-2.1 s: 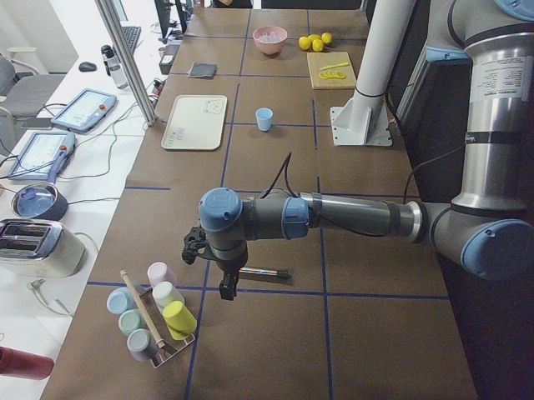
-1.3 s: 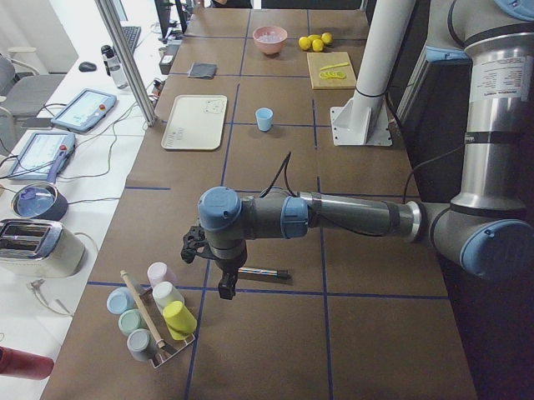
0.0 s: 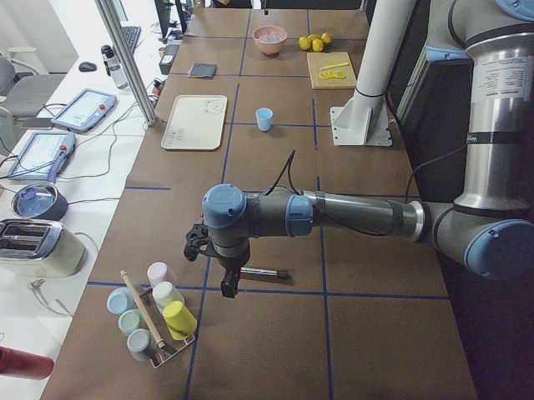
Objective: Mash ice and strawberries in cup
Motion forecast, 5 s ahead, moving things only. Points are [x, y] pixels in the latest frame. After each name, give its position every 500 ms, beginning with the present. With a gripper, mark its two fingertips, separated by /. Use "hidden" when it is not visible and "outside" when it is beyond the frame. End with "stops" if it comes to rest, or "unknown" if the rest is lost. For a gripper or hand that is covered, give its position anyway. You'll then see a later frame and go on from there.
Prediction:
robot's right gripper: [267, 17]/[263, 11] [269, 24]/[266, 20] [271, 29]/[268, 26] [273, 32]/[270, 28] [275, 34]/[272, 30] stops

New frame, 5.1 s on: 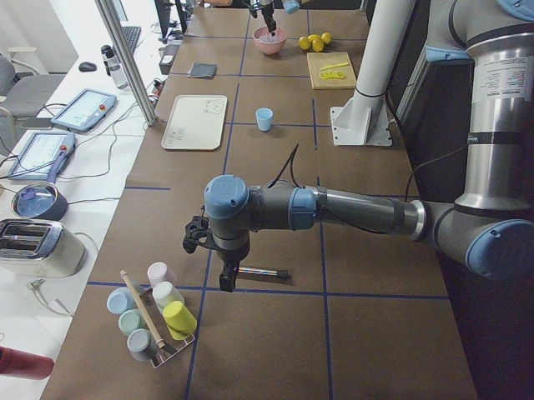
ice cube: [274, 37] [274, 37] [274, 35] [274, 28] [273, 22] [261, 23] [254, 35] [257, 71] [260, 98] [261, 107] hidden
robot's left gripper: [232, 286]/[240, 256] [232, 286]/[240, 256] [232, 287]/[240, 256] [232, 286]/[240, 255] [234, 278]/[242, 248] stops
robot's right gripper: [274, 37]/[271, 34] [275, 37]/[272, 34] [274, 37]/[272, 35] [274, 36]/[272, 35] [275, 24]/[273, 23] [266, 16]/[264, 15] [253, 34]/[252, 32] [259, 70]/[259, 68] [263, 105]/[264, 103] [265, 111]/[265, 108] [264, 112]/[265, 109]

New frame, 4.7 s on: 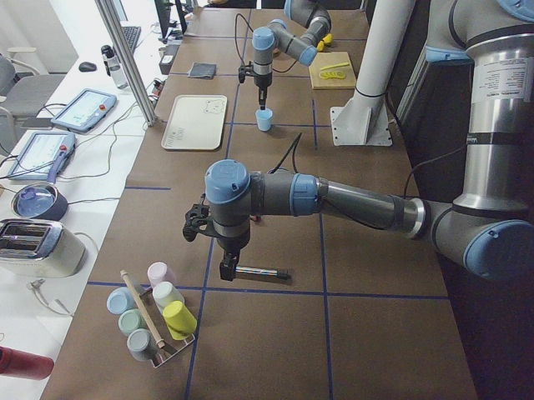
robot's right gripper: [264, 111]/[265, 108] [264, 112]/[265, 109] [264, 113]/[265, 106] [264, 114]/[265, 103] [259, 103]/[261, 92] [263, 59]/[263, 51] [268, 34]/[267, 26] [272, 26]/[271, 19] [272, 30]/[271, 23] [273, 37]/[272, 30] [274, 40]/[273, 33]

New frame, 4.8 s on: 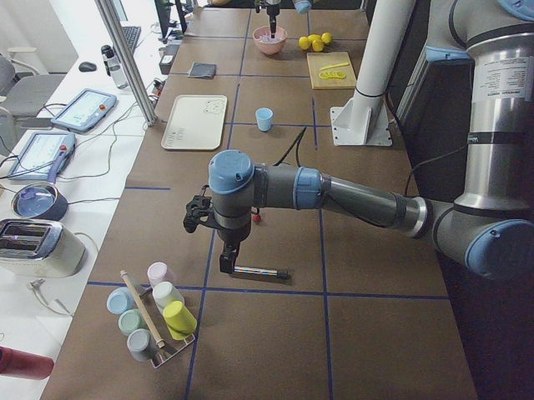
robot's right gripper: [273, 40]/[272, 32] [274, 41]/[273, 35] [275, 42]/[274, 36] [276, 42]/[274, 37] [276, 43]/[275, 38] [277, 43]/[275, 39] [277, 40]/[276, 38] [277, 30]/[276, 28] [262, 38]/[261, 36] [262, 65]/[262, 62] [269, 96]/[269, 94]

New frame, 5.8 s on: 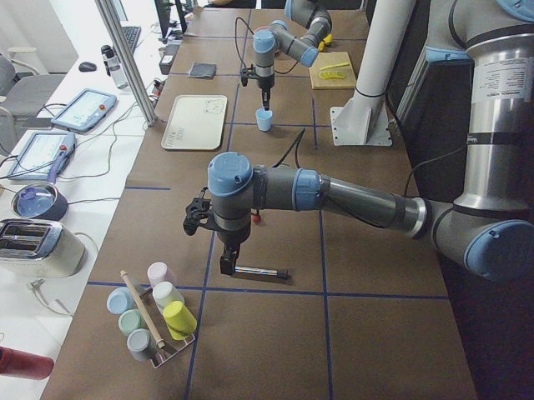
robot's right gripper: [268, 112]/[269, 109] [269, 113]/[269, 109] [268, 115]/[269, 104] [261, 104]/[263, 92] [259, 67]/[260, 57] [260, 33]/[258, 25] [264, 23]/[262, 16] [265, 28]/[262, 21] [263, 33]/[261, 26] [266, 39]/[263, 32] [267, 41]/[265, 34]

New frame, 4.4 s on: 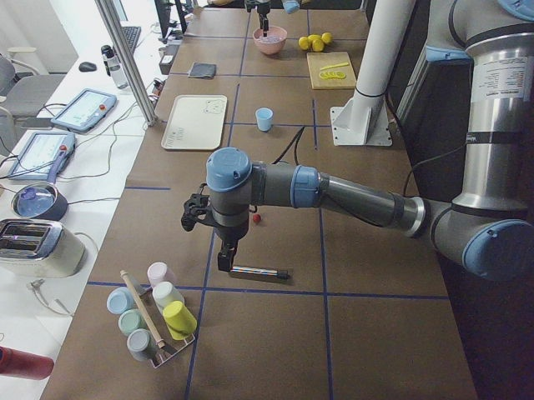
robot's right gripper: [266, 38]/[263, 31] [267, 40]/[265, 34] [268, 42]/[266, 37] [269, 42]/[267, 37] [269, 42]/[267, 37] [269, 42]/[268, 38] [269, 39]/[268, 37] [270, 27]/[269, 25] [260, 27]/[259, 25] [263, 52]/[263, 50] [270, 88]/[270, 85]

